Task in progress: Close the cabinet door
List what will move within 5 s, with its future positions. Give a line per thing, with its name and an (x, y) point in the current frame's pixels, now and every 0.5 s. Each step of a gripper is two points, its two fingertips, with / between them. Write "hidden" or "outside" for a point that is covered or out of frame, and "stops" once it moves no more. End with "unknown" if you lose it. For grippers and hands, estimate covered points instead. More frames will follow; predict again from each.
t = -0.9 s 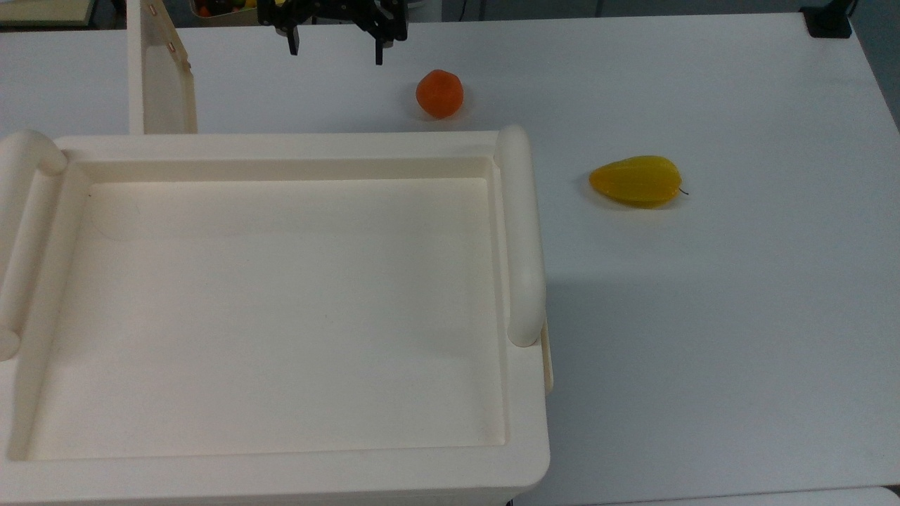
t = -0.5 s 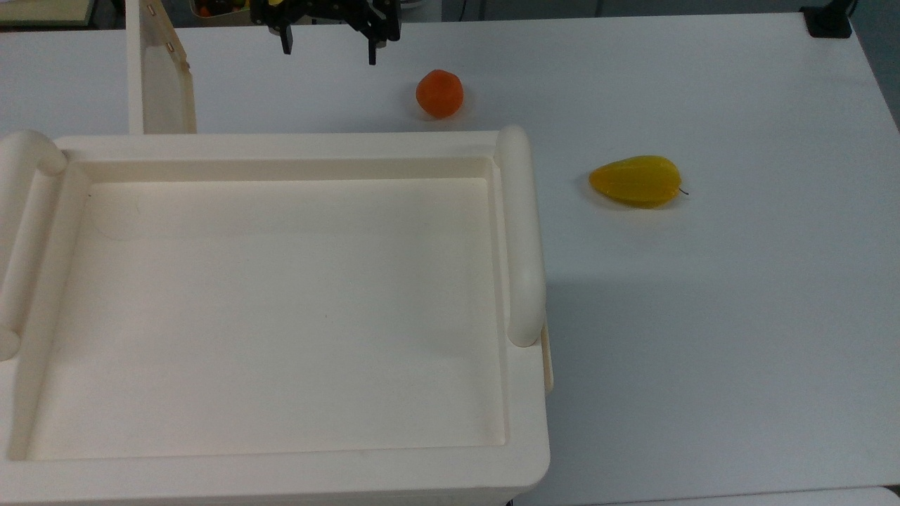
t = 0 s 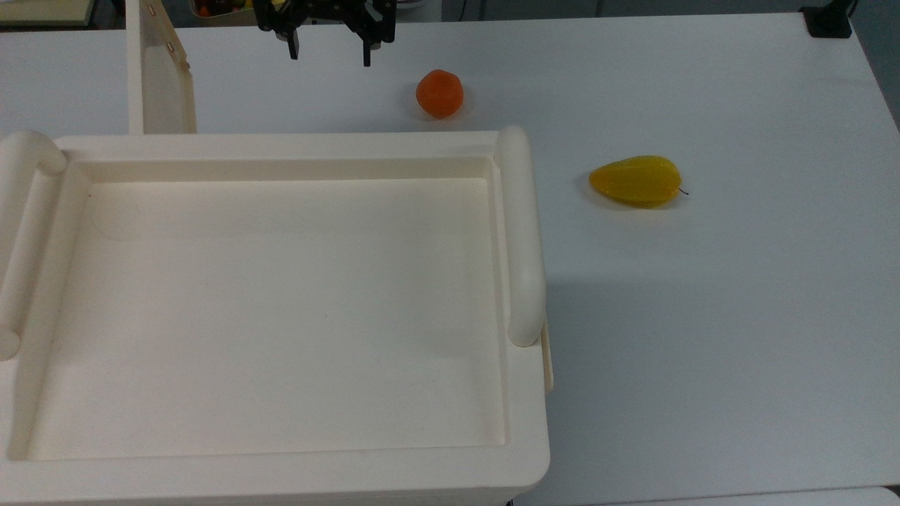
cream cabinet door: (162, 96) (162, 96) (162, 96) (162, 96) (162, 96) (171, 96) (198, 98) (275, 116) (315, 152) hidden hidden
gripper: (302, 71)/(369, 78) (335, 80)/(338, 80) (308, 63)/(309, 63) outside outside (96, 27)/(97, 27) (149, 42)/(149, 42) (257, 84)/(258, 84) (271, 157)/(272, 157) (264, 178)/(265, 178) (278, 186)/(278, 186)

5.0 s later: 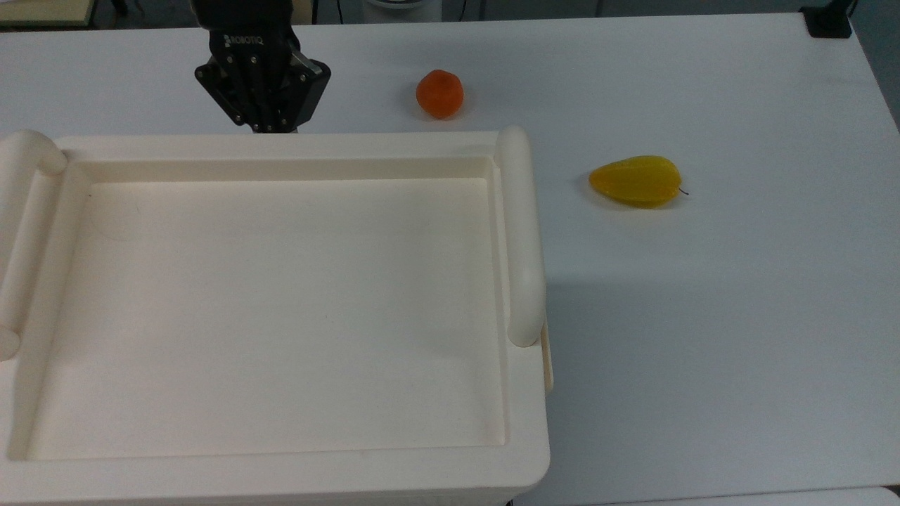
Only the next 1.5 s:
gripper: (282, 184)/(283, 184) (326, 101)/(327, 101) (339, 64)/(340, 64) (306, 57)/(344, 59)

